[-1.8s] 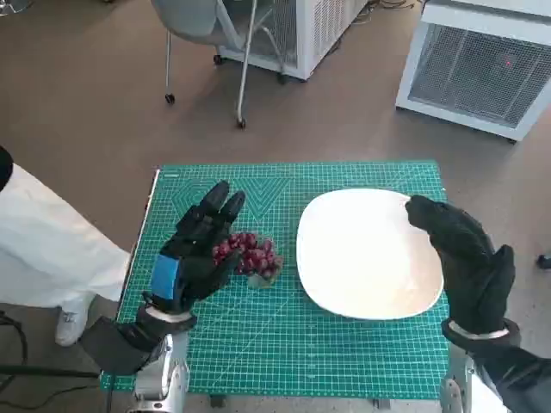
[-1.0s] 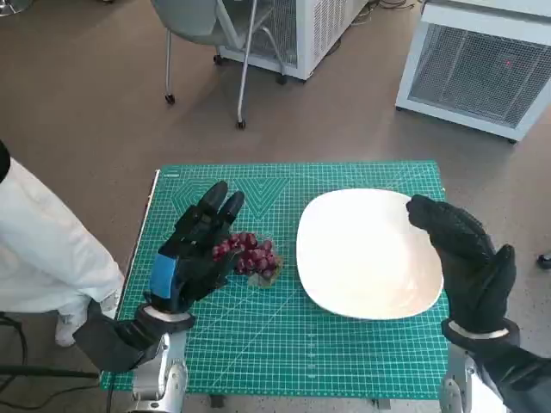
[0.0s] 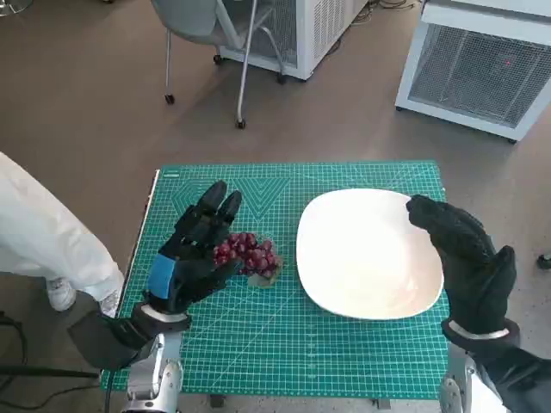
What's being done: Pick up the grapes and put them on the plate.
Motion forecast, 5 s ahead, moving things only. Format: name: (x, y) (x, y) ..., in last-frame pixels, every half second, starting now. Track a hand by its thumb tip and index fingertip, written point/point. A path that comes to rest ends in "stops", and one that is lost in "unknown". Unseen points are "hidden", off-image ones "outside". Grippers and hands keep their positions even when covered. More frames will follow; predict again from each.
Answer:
left robot hand: (238, 262)/(238, 194) (233, 265)/(238, 190) (227, 268)/(238, 186) (232, 271)/(246, 193) (238, 273)/(256, 205) (240, 272)/(259, 209) (239, 272)/(257, 215) (238, 272)/(255, 222) (237, 272)/(252, 229) stops

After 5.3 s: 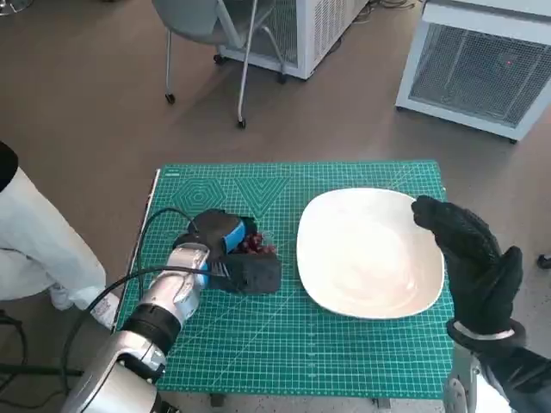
bunch of red grapes: (241, 254) (241, 254) (240, 253) (241, 250) (243, 233) (246, 213) (252, 205) (277, 209) (349, 212) (365, 219) (362, 225)
left robot hand: (238, 266)/(253, 234) (238, 266)/(253, 234) (238, 264)/(252, 233) (239, 260)/(254, 230) (241, 242)/(258, 213) (244, 221)/(264, 193) (248, 213)/(270, 184) (272, 216)/(296, 187) (341, 217)/(369, 190) (356, 221)/(391, 199) (354, 231)/(391, 208)
right robot hand: (515, 250)/(418, 201) (515, 250)/(418, 202) (515, 250)/(418, 201) (516, 249)/(419, 201) (516, 247)/(419, 200) (516, 246)/(419, 199) (517, 245)/(420, 198) (522, 246)/(424, 198) (536, 254)/(436, 200) (549, 261)/(453, 202) (549, 263)/(456, 202)

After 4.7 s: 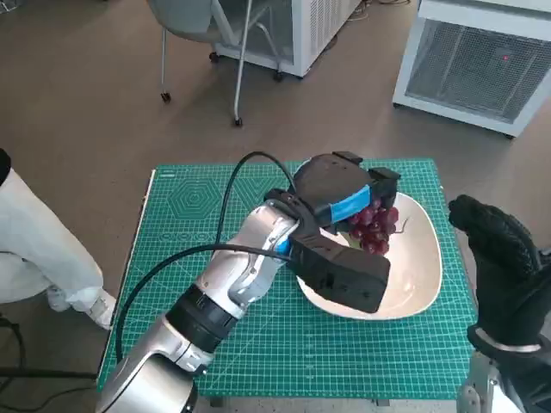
bunch of red grapes: (362, 222) (362, 227) (358, 261) (356, 282) stops
left robot hand: (354, 226)/(388, 204) (354, 235)/(393, 211) (356, 251)/(402, 209) (349, 247)/(393, 180) (308, 222)/(325, 143) (257, 215)/(255, 144) (229, 225)/(226, 165) (230, 235)/(232, 176) (232, 238)/(237, 181) (235, 239)/(234, 179) (238, 240)/(230, 176)
right robot hand: (549, 262)/(455, 201) (549, 264)/(457, 203) (549, 263)/(456, 203) (549, 260)/(452, 201) (547, 256)/(446, 198) (537, 252)/(437, 195) (528, 248)/(430, 194) (525, 247)/(428, 194) stops

